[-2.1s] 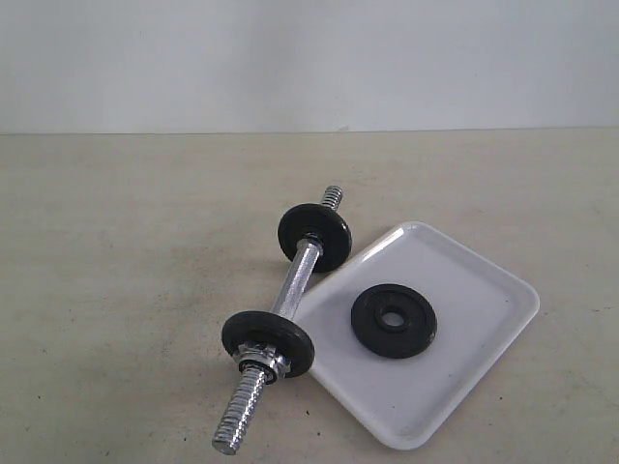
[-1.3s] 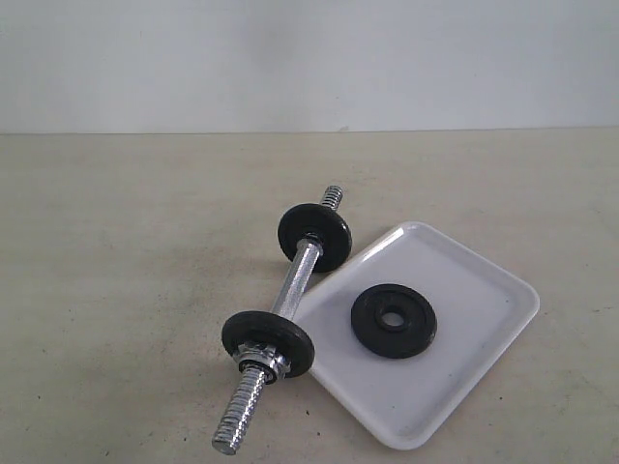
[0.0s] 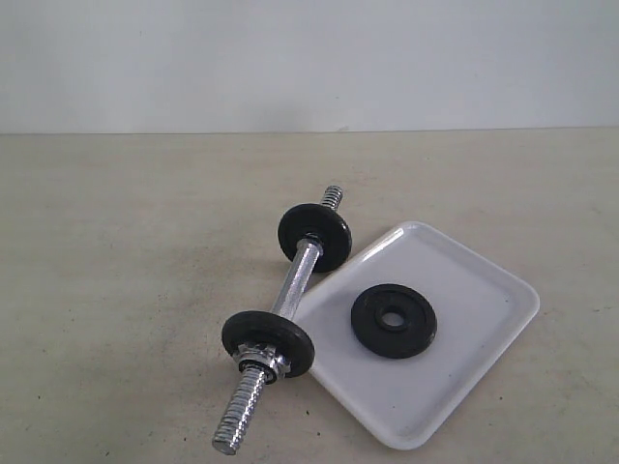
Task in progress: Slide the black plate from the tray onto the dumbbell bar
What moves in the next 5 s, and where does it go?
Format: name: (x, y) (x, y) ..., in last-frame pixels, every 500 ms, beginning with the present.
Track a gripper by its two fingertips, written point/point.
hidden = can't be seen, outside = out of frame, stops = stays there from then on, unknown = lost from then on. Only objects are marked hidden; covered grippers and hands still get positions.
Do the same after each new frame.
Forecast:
robot's left gripper: outside outside outside (2, 161)/(6, 161) (135, 126)/(159, 119) (203, 182)/(259, 185) (260, 218)/(321, 234) (256, 235)/(315, 253) (279, 259)/(336, 274) (290, 261)/(347, 273) (296, 281)/(352, 292)
robot's right gripper: outside outside outside outside (581, 56)/outside (561, 61)/outside (555, 62)/outside (555, 60)/outside (551, 62)/outside stops

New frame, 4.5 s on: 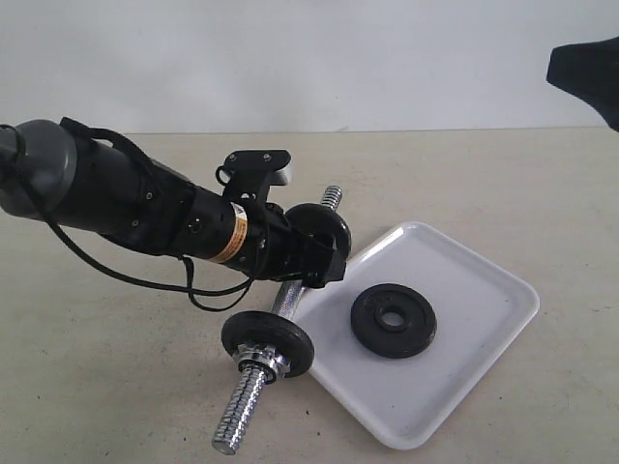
chrome dumbbell bar with black plates: (287, 304) (287, 304) (287, 304) (288, 304) (291, 305) (296, 306) (295, 304) (295, 304) (295, 303) (294, 303) (275, 295)
black weight plate: (394, 321) (394, 321) (394, 321) (394, 321) (394, 321) (401, 326) (410, 332) stops
white tray: (407, 330) (407, 330) (407, 330) (407, 330) (408, 330) (415, 334) (425, 340) stops
robot's left gripper: (290, 261)/(347, 273) (296, 281)/(352, 292) (307, 274)/(352, 282) (310, 274)/(349, 282) (317, 287)/(355, 295) (322, 290)/(360, 297) (329, 294)/(350, 296) (328, 292)/(349, 295) (327, 291)/(348, 295) (326, 289)/(347, 293) (318, 275)/(336, 284)

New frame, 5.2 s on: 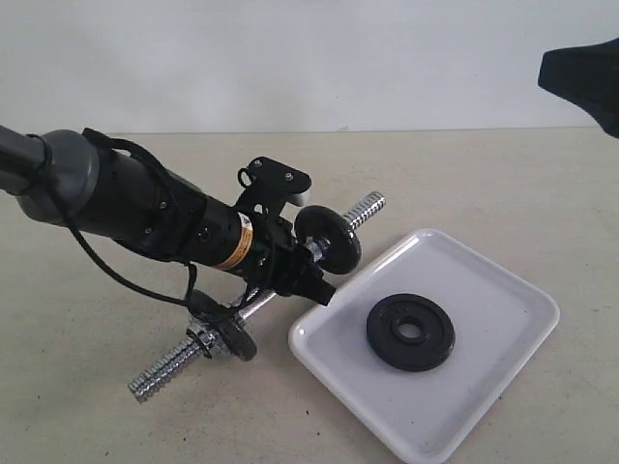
chrome dumbbell bar with black plates: (268, 292) (267, 286) (266, 281) (254, 280) (237, 275) (240, 260) stops
robot's left gripper: (312, 265)/(328, 276) (324, 247)/(339, 258) (328, 250)/(343, 262) (284, 260)/(299, 270) (279, 237)/(294, 247) (281, 227)/(296, 237) stops
robot's right gripper: (540, 66)/(615, 60) (540, 66)/(615, 60) (540, 66)/(615, 60) (539, 67)/(614, 60) (529, 75)/(602, 68) (497, 112)/(562, 107) (466, 130)/(522, 123) (469, 135)/(517, 127) (463, 153)/(510, 152) (508, 75)/(564, 71) (384, 61)/(435, 55)

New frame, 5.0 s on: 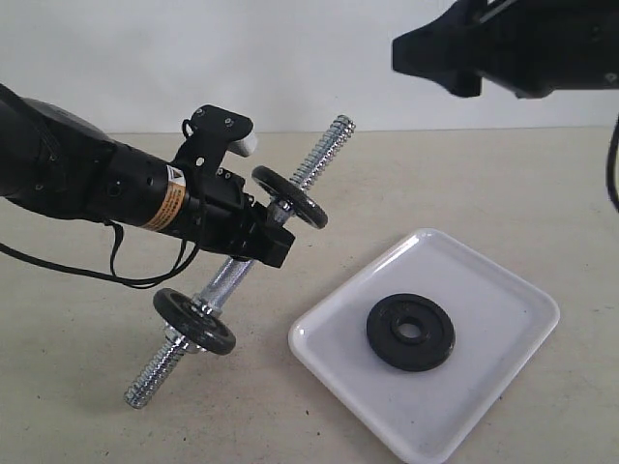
robot's right gripper: (384, 61)/(435, 55) (371, 193)/(420, 177) (372, 236)/(419, 217) (371, 236)/(418, 217) (357, 244)/(404, 228) (342, 245)/(416, 228) (351, 233)/(429, 224) (369, 244)/(449, 241) (360, 275)/(437, 273) (356, 277)/(432, 276) (342, 286)/(418, 287)

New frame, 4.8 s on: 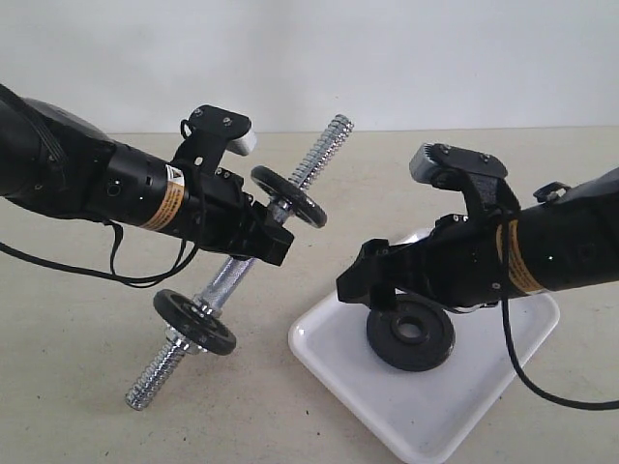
black weight plate: (410, 332) (410, 332) (410, 332) (410, 332) (410, 332) (410, 332) (410, 332) (406, 337) (401, 343) (397, 346) (396, 347)
robot's right gripper: (338, 290)/(412, 289) (349, 290)/(426, 290) (393, 323)/(473, 318) (390, 288)/(468, 270) (338, 314)/(409, 280) (361, 316)/(433, 282) (366, 325)/(438, 290) (374, 330)/(447, 298) (376, 352)/(449, 319) (374, 352)/(448, 320) (365, 337)/(440, 308)

